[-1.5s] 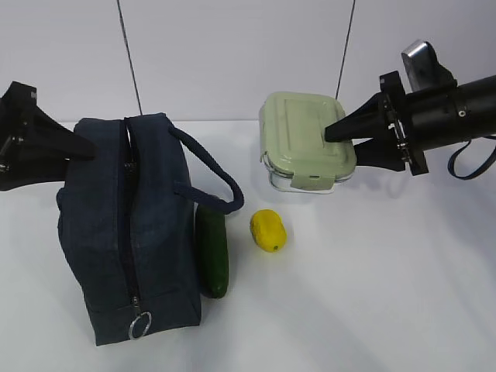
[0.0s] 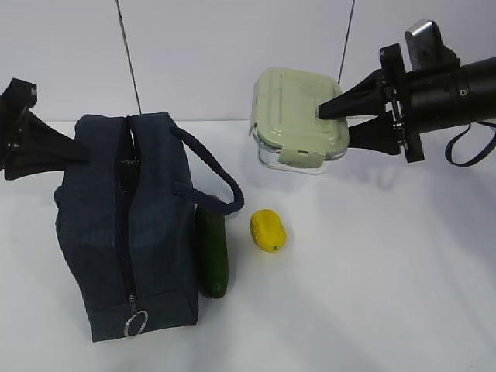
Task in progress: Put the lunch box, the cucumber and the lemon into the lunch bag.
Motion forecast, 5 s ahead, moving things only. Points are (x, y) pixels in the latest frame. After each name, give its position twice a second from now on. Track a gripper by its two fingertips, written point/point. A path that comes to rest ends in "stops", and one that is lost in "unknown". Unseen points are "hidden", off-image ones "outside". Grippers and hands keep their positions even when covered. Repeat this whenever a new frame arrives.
navy lunch bag: (129, 226) (129, 226) (129, 226) (129, 226) (129, 226) (134, 226) (135, 226) (132, 226) (129, 226) (112, 230) (83, 244)
green-lidded lunch box: (299, 119) (251, 109) (203, 98) (165, 115) (150, 122) (163, 147) (166, 168) (158, 179) (149, 191) (136, 207) (119, 235)
green cucumber: (212, 247) (212, 247) (212, 247) (212, 247) (212, 247) (216, 247) (219, 247) stops
robot's left gripper: (93, 159)/(94, 159) (93, 159)/(94, 159) (93, 160)/(94, 159) (93, 160)/(94, 159) (94, 160)/(94, 159) (94, 160)/(94, 159) (97, 154)/(98, 153) (97, 154)/(98, 153) (100, 159)/(100, 158) (103, 154)/(104, 154) (106, 153)/(106, 153)
robot's right gripper: (315, 117)/(326, 139) (263, 93)/(275, 117) (223, 80)/(238, 107) (191, 100)/(209, 127) (175, 109)/(192, 135) (177, 135)/(196, 156) (198, 156)/(219, 172) (170, 177)/(194, 189) (149, 180)/(174, 188) (131, 191)/(158, 196) (111, 212)/(140, 213)

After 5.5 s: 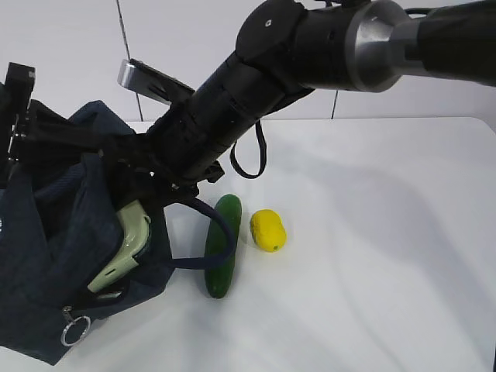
navy lunch bag: (74, 240) (75, 228) (79, 232) (96, 239) (94, 239) (92, 240) stops
green-lidded lunch box: (109, 231) (111, 222) (107, 228) (111, 255) (108, 255) (105, 256) stops
robot's left gripper: (110, 149)/(110, 148) (110, 148)/(110, 147) (110, 148)/(110, 147) (110, 148)/(111, 147) (107, 155)/(107, 154) (98, 160)/(98, 159) (91, 162)/(91, 161) stops
robot's right gripper: (100, 206)/(129, 208) (106, 199)/(134, 200) (97, 200)/(128, 200) (108, 201)/(146, 201) (160, 167)/(193, 168) (206, 170)/(239, 168) (213, 183)/(248, 185) (215, 174)/(249, 177) (207, 197)/(241, 205) (205, 203)/(237, 212) (209, 206)/(241, 214)

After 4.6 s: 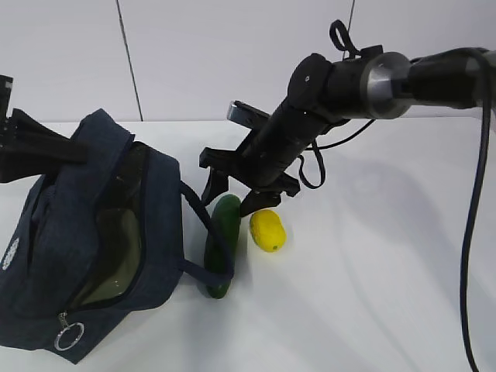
green cucumber: (222, 246) (222, 246) (222, 246) (222, 246) (222, 246) (222, 246) (227, 247) (233, 247) (229, 213) (222, 164) (217, 163)
yellow lemon: (268, 230) (270, 231) (271, 232) (271, 233) (271, 233) (271, 233) (274, 235) (278, 236) stops
robot's right gripper: (205, 203)/(238, 212) (209, 207)/(241, 215) (210, 207)/(242, 215) (210, 207)/(242, 215) (211, 205)/(243, 212) (212, 206)/(241, 212) (213, 217)/(241, 223) (216, 222)/(238, 227) (212, 188)/(233, 189) (197, 137)/(220, 140) (186, 135)/(210, 142)

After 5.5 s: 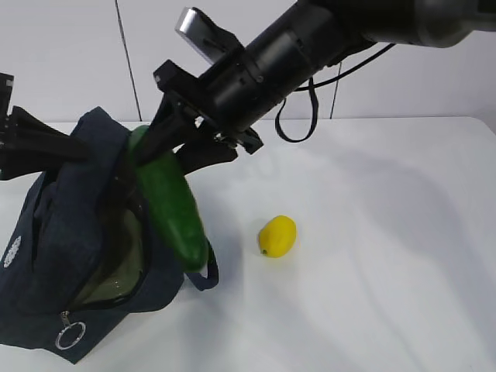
green cucumber: (168, 199) (150, 213) (131, 227) (118, 236) (110, 240) (102, 244) (94, 246) (92, 246) stops
robot's right gripper: (133, 162)/(159, 174) (115, 182)/(141, 192) (103, 156)/(127, 171) (100, 169)/(136, 185) (141, 190)/(175, 198) (198, 196)/(232, 193) (237, 222)/(276, 227) (253, 211)/(290, 222) (272, 219)/(310, 233) (265, 223)/(300, 240) (262, 217)/(296, 235)

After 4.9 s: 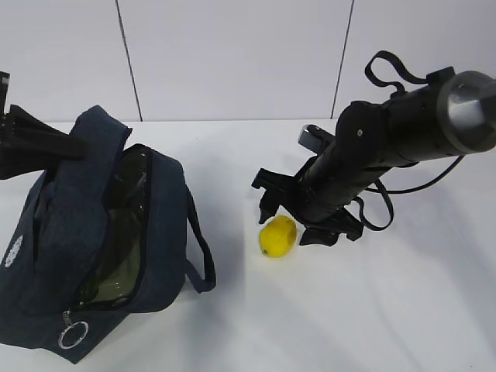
yellow lemon: (278, 236) (278, 236) (278, 236) (278, 236) (280, 231) (266, 188) (199, 152) (152, 177) (123, 205) (119, 230) (113, 244)
robot's right gripper: (263, 220)/(297, 239) (262, 215)/(295, 234) (263, 223)/(297, 241) (268, 226)/(292, 239) (270, 232)/(294, 241) (260, 173)/(286, 181) (185, 120)/(208, 137) (141, 168)/(160, 185) (103, 165)/(132, 180) (110, 183)/(140, 193) (166, 172)/(187, 185)

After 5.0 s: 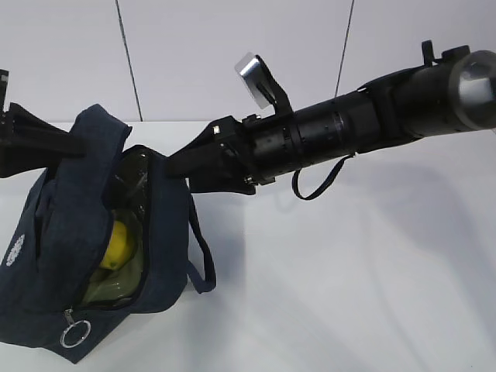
navy lunch bag: (94, 239) (94, 239) (94, 239) (95, 239) (95, 239) (95, 239) (95, 239) (95, 239) (105, 237) (132, 233) (161, 221)
green-lidded lunch box: (105, 257) (105, 257) (105, 257) (105, 257) (105, 257) (105, 257) (105, 257) (105, 257) (113, 258) (130, 257) hidden
yellow lemon: (113, 244) (113, 244) (113, 244) (113, 244) (113, 244) (111, 244) (109, 244) (106, 244) (114, 247) (133, 246) (157, 241)
robot's left gripper: (90, 154)/(90, 154) (90, 154)/(90, 154) (90, 154)/(91, 154) (91, 155)/(91, 154) (91, 155)/(91, 154) (91, 155)/(91, 154) (91, 155)/(91, 154) (91, 155)/(91, 154) (90, 158)/(91, 157) (116, 165)/(117, 165) (124, 152)/(125, 151)
robot's right gripper: (166, 172)/(187, 185) (183, 188)/(205, 198) (185, 186)/(207, 197) (180, 209)/(196, 221) (175, 211)/(190, 223) (169, 224)/(179, 231) (175, 228)/(175, 228) (175, 227)/(175, 227) (177, 204)/(177, 204) (191, 182)/(191, 183) (209, 169)/(210, 169)

